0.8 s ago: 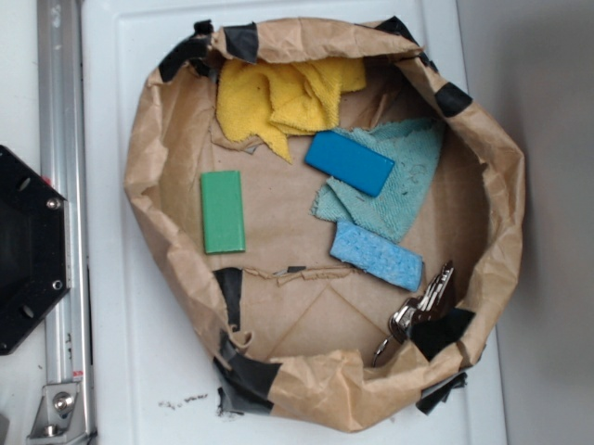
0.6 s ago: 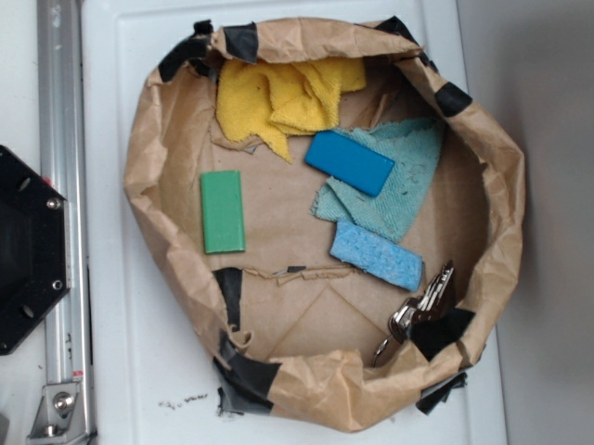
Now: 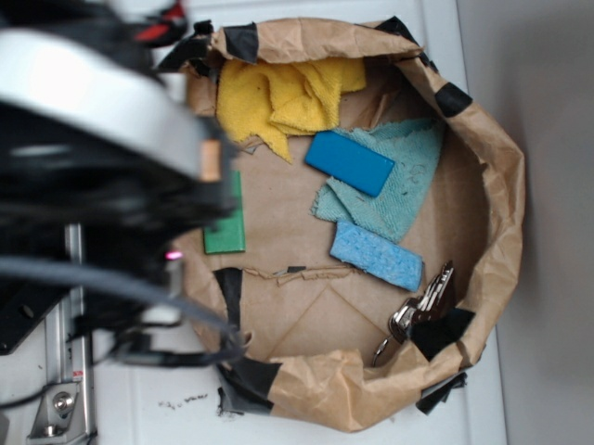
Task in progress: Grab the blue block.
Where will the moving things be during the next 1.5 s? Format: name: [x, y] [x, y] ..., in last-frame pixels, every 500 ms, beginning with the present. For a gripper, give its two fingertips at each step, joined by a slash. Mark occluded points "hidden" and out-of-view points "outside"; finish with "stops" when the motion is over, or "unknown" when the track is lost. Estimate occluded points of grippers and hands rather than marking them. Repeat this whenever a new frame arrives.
black robot gripper: [172, 255]/[186, 167] [269, 210]/[289, 147] [333, 185]/[355, 138] [348, 188]/[367, 147]

